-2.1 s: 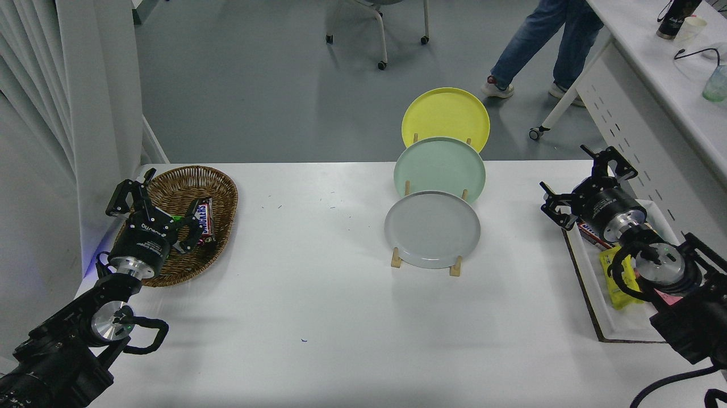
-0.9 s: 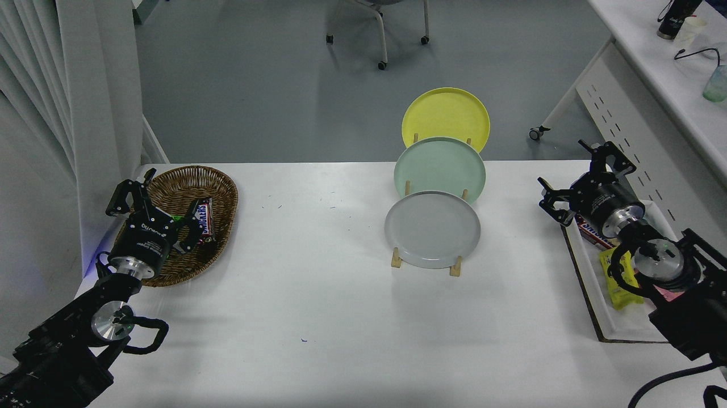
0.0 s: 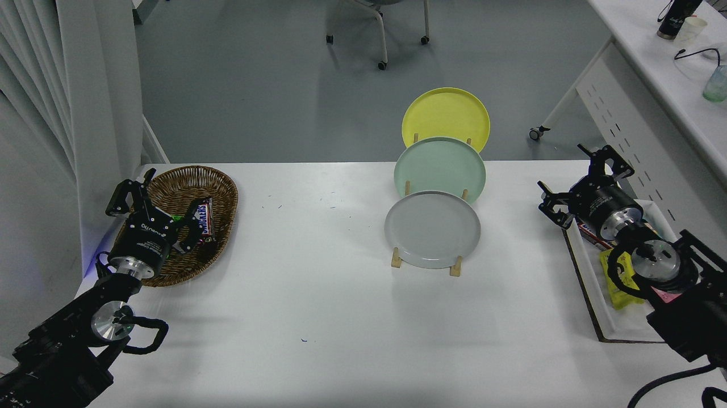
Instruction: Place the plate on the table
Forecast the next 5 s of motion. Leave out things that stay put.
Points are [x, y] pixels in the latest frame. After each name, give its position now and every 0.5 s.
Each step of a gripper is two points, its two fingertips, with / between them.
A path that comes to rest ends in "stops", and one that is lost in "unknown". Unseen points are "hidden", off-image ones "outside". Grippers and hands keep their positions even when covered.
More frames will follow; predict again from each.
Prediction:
robot's right gripper: [582, 144]/[544, 177] [578, 138]/[541, 173] [569, 138]/[533, 174] [555, 143]/[520, 180] [536, 156]/[500, 191] [516, 162]/[480, 196] [517, 164]/[482, 198] [520, 162]/[484, 196] [523, 163]/[486, 196] [505, 174]/[473, 211] [505, 176]/[477, 214]

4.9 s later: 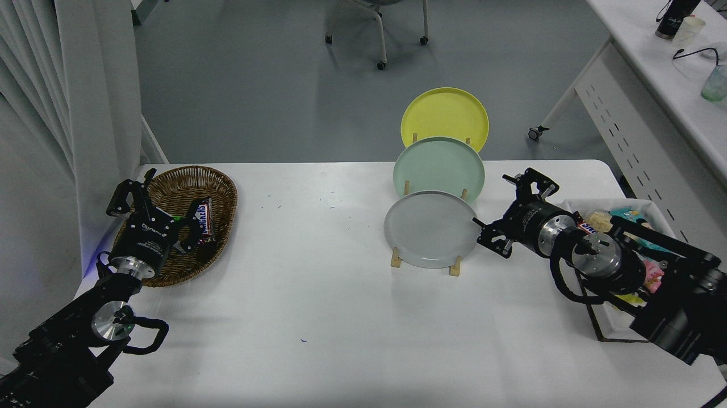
robot's right gripper: [508, 178]/[480, 217] [482, 167]/[452, 203] [459, 172]/[435, 201] [462, 168]/[434, 200] [486, 164]/[459, 192] [481, 167]/[454, 197] [469, 176]/[450, 198] [467, 175]/[448, 196] [464, 175]/[451, 191] [461, 180]/[453, 189] [455, 183]/[452, 186]

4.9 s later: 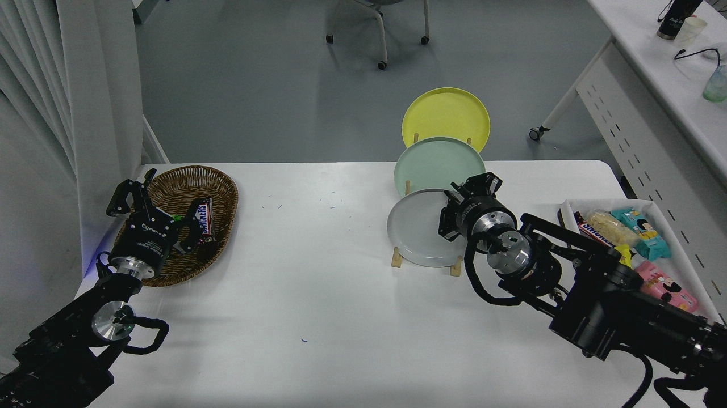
gray plate: [434, 228] [418, 222] [388, 206] [372, 185] [366, 143] [358, 116] [329, 137] [308, 177] [300, 243] [330, 295] [360, 315]
robot's right gripper: [457, 182]/[453, 187] [450, 185]/[450, 185] [426, 176]/[426, 176] [405, 144]/[405, 144] [401, 98]/[401, 98] [405, 61]/[405, 61] [377, 82]/[377, 82] [351, 122]/[351, 122] [334, 191]/[334, 191] [363, 243]/[363, 243] [392, 276]/[392, 276]

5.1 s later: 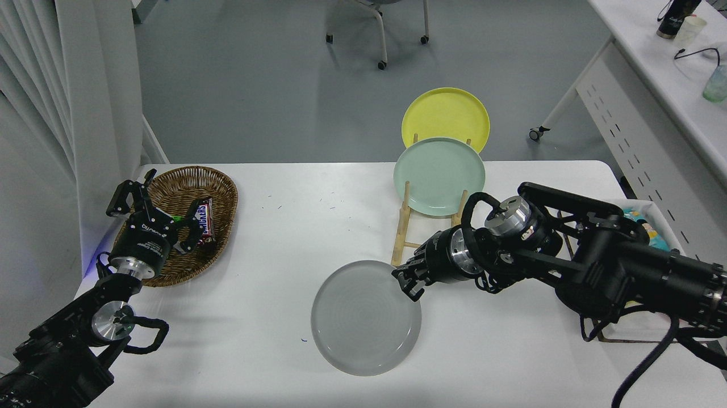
gray plate: [366, 317] [358, 321] [354, 314] [350, 318] [344, 326] [359, 325] [364, 330] stops
robot's right gripper: [396, 274]/[396, 274] [392, 278]/[392, 278] [387, 272]/[387, 272] [380, 284]/[380, 284] [380, 287]/[380, 287] [403, 271]/[384, 293] [410, 256]/[383, 288] [381, 195]/[360, 238] [357, 155]/[345, 206] [392, 121]/[379, 173] [482, 116]/[457, 164]

